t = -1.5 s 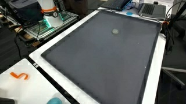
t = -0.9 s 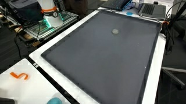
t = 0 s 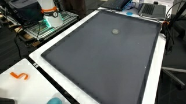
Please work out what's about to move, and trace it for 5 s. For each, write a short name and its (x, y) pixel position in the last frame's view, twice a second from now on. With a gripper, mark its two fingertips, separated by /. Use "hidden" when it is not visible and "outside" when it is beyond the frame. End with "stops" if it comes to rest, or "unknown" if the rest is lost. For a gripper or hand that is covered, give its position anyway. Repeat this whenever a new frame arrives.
wooden roller: hidden hidden hidden hidden (101, 4) (108, 6) (115, 8) (118, 10) (119, 10) (121, 10) (125, 10)

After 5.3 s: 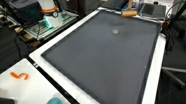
wooden roller: (129, 10) (133, 10) (131, 10) (130, 11) (130, 13) (134, 14) (133, 15) (127, 15) (120, 15) (115, 15) (113, 12)
gripper: outside outside outside outside outside outside (139, 1)/outside (129, 2)/outside (120, 3)/outside (114, 3)/outside outside

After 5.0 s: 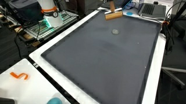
wooden roller: (113, 12) (112, 11) (112, 8) (113, 5) (114, 2) (115, 2) (115, 2) (116, 8) (115, 16) (116, 21) (116, 23)
gripper: outside outside outside outside outside outside outside outside (120, 4)/(117, 3) (120, 9)/(118, 8) (120, 12)/(118, 11)

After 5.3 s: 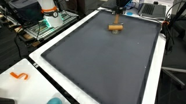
wooden roller: (116, 24) (116, 25) (116, 25) (116, 26) (116, 27) (115, 28) (115, 29) (114, 31) (113, 35) stops
clear slime blob: (115, 31) (115, 32) (115, 32) (115, 32) (115, 33) (115, 34) (115, 35) stops
gripper: (120, 13)/(118, 12) (120, 13)/(118, 12) (120, 14)/(118, 13) (120, 14)/(118, 13) (120, 15)/(118, 14) (119, 16)/(118, 15) (116, 18)/(116, 17) (115, 20)/(115, 19) (114, 23)/(114, 22) (114, 25)/(114, 25) (114, 22)/(114, 22)

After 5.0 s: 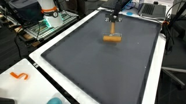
wooden roller: (112, 34) (114, 27) (116, 20) (116, 15) (117, 11) (118, 9) (120, 10) (122, 10) (125, 10) (127, 11) (128, 11)
gripper: (114, 22)/(114, 22) (116, 13)/(116, 14) (117, 5)/(117, 6) outside outside outside outside outside outside outside outside

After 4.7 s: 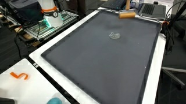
wooden roller: (127, 11) (129, 11) (130, 11) (131, 11) (133, 12) (134, 12) (133, 11) (130, 11) (124, 12) (118, 13) (115, 14)
gripper: outside outside outside outside outside outside outside outside outside (115, 1)/outside (111, 2)/outside

